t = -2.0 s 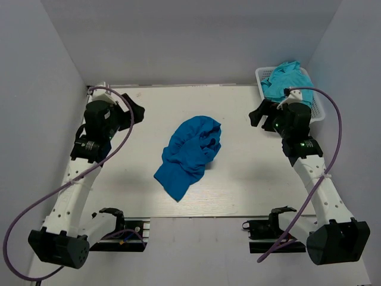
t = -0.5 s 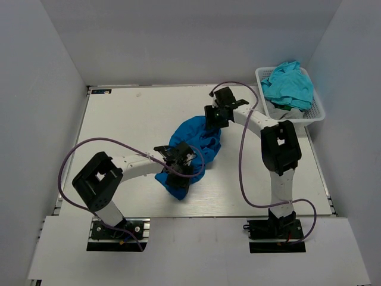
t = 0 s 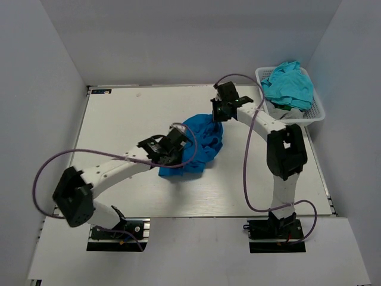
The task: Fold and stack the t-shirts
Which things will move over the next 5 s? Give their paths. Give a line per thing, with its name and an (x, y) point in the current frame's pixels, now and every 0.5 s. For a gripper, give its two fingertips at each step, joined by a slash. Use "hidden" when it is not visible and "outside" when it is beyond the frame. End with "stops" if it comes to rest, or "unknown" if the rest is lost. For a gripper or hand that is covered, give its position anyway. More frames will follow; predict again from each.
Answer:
blue t-shirt: (193, 147) (203, 126) (201, 116) (224, 137) (202, 145) (192, 137) (191, 137) (191, 137) (191, 137) (186, 136) (185, 136)
robot's left gripper: (179, 165)/(179, 165) (139, 120)/(139, 120) (95, 106)/(95, 106) (101, 90)/(101, 90) (136, 110)/(136, 110) (128, 97)/(130, 96) (120, 110)/(137, 102) (133, 138)/(150, 130) (143, 141)/(154, 136) (138, 135)/(140, 134) (136, 134)/(153, 126)
robot's right gripper: (214, 119)/(214, 119) (252, 86)/(252, 86) (290, 77)/(290, 77) (301, 82)/(301, 82) (233, 110)/(233, 110) (221, 100)/(225, 100) (220, 98)/(236, 97) (194, 148)/(207, 139) (175, 158)/(185, 149) (196, 152)/(212, 146) (227, 152)/(245, 152)

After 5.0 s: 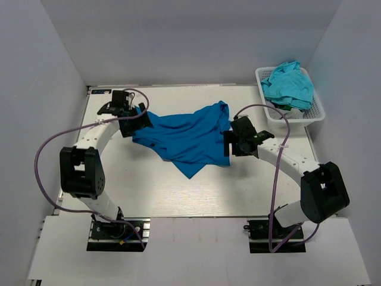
blue t-shirt: (185, 136) (185, 136) (185, 136) (185, 136) (185, 136) (178, 130) (170, 114) (185, 145) (185, 175) (190, 168) (187, 163)
robot's left gripper: (137, 134)/(153, 126) (159, 151)/(174, 146) (143, 144)/(160, 137) (129, 144)/(142, 136) (137, 137)/(137, 137) (130, 100)/(130, 100) (108, 68)/(108, 68) (60, 108)/(60, 108) (109, 82)/(109, 82) (143, 115)/(156, 106) (139, 115)/(154, 107)
robot's right gripper: (227, 152)/(245, 152) (217, 159)/(233, 158) (217, 162)/(229, 161) (222, 161)/(223, 161) (222, 157)/(222, 157) (226, 116)/(227, 116) (264, 83)/(264, 83) (332, 104)/(332, 104) (292, 84)/(292, 84) (229, 105)/(239, 106) (221, 109)/(238, 110)

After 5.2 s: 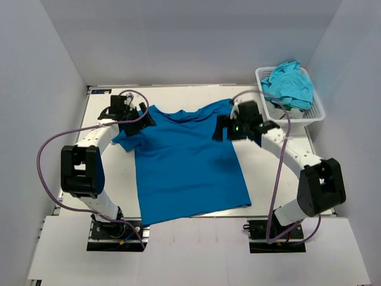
blue t-shirt: (186, 161) (185, 162) (185, 164) (185, 165) (185, 165) (187, 163) (191, 161) (202, 160) (202, 160) (201, 160) (199, 158)
robot's left gripper: (141, 132)/(156, 124) (142, 145)/(156, 136) (137, 173)/(151, 161) (150, 167)/(165, 158) (159, 145)/(175, 139) (161, 142)/(177, 136) (163, 154)/(179, 146) (168, 140)/(186, 134) (158, 145)/(174, 145) (158, 145)/(158, 145) (139, 150)/(139, 150)
robot's right gripper: (213, 138)/(229, 137) (216, 176)/(232, 177) (217, 153)/(234, 155) (224, 117)/(240, 117) (224, 167)/(241, 168) (219, 164)/(235, 165) (227, 133)/(242, 137) (228, 128)/(244, 128) (231, 143)/(248, 143) (232, 156)/(249, 156) (232, 157)/(249, 158)

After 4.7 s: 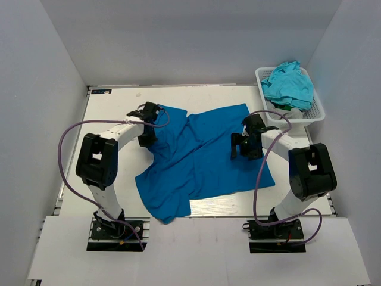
blue t-shirt: (201, 159) (197, 156) (196, 155) (196, 155) (194, 146) (191, 133) (191, 133) (191, 133) (191, 133) (189, 134) (188, 134)
robot's left gripper: (148, 146)/(148, 146) (134, 146)/(138, 144) (132, 128)/(149, 120) (153, 121)/(168, 114) (150, 106)/(165, 100) (155, 88)/(168, 82) (144, 92)/(160, 85) (142, 150)/(158, 142) (141, 149)/(156, 140) (135, 146)/(151, 137) (134, 140)/(151, 133)
robot's right gripper: (232, 158)/(249, 159) (232, 157)/(249, 158) (229, 136)/(246, 136) (227, 129)/(244, 130) (228, 121)/(244, 122) (222, 110)/(237, 110) (209, 115)/(225, 111) (173, 177)/(185, 166) (165, 191)/(175, 179) (177, 198)/(186, 185) (171, 193)/(181, 180)

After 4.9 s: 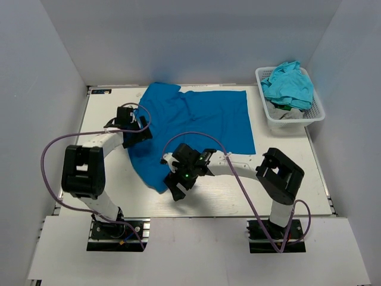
robot's left gripper: (135, 144)/(152, 137) (137, 117)/(154, 110) (145, 124)/(160, 118) (132, 120)/(149, 117) (134, 110)/(150, 107) (136, 151)/(152, 143) (143, 190)/(158, 179) (153, 188)/(161, 182) (158, 187)/(158, 187) (154, 199)/(154, 199) (161, 157)/(161, 157)
robot's right gripper: (174, 199)/(183, 186) (197, 146)/(214, 141) (217, 129)/(233, 130) (223, 131)/(238, 133) (223, 121)/(238, 122) (244, 145)/(261, 151) (247, 153)/(264, 160) (246, 160)/(260, 166) (251, 162)/(251, 162) (253, 180)/(253, 180) (251, 166)/(251, 166)

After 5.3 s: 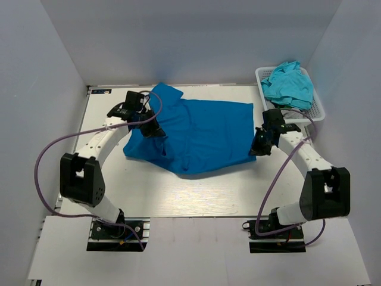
blue t-shirt: (188, 133) (189, 128) (189, 126) (189, 126) (188, 126) (187, 133) (184, 152) (187, 160) stops
robot's left gripper: (165, 134)/(165, 134) (159, 117)/(159, 117) (161, 112)/(173, 109) (146, 115)/(162, 112) (144, 135)/(160, 129) (137, 137)/(150, 129) (122, 180)/(137, 167) (123, 163)/(139, 150) (123, 155)/(138, 142) (138, 158)/(153, 146) (159, 166)/(177, 160)
robot's right gripper: (250, 153)/(250, 153) (250, 138)/(250, 138) (247, 127)/(254, 130) (241, 130)/(257, 136) (228, 139)/(244, 144) (233, 145)/(249, 151) (237, 173)/(255, 178) (230, 170)/(246, 173) (223, 155)/(239, 159) (228, 147)/(244, 151) (234, 155)/(251, 160)

